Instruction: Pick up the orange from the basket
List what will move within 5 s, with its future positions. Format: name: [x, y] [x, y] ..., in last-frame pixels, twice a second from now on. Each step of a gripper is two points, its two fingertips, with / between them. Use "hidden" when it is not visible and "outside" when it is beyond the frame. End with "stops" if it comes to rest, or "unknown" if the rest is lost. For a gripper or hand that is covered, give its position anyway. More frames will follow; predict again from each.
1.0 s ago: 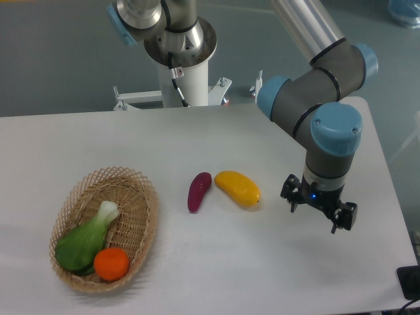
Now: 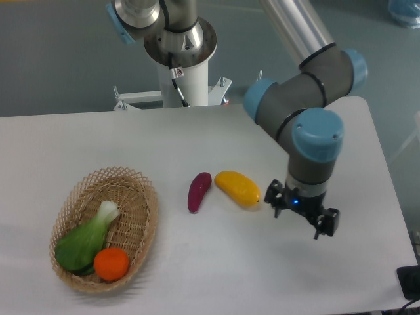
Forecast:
orange: [112, 264] [112, 264] [112, 264] [112, 264] [112, 264] [112, 264] [111, 264] [106, 264] [105, 262] [169, 257] [219, 247]
gripper: [316, 236]/[279, 216] [274, 244]/[236, 228] [197, 254]/[159, 242] [148, 251]/[109, 244] [136, 250]/[96, 251] [130, 254]/[91, 254] [128, 259]/[90, 259] [120, 262]/[99, 262] [113, 258]/[91, 258] [184, 258]/[161, 257] [244, 242]/[222, 238]

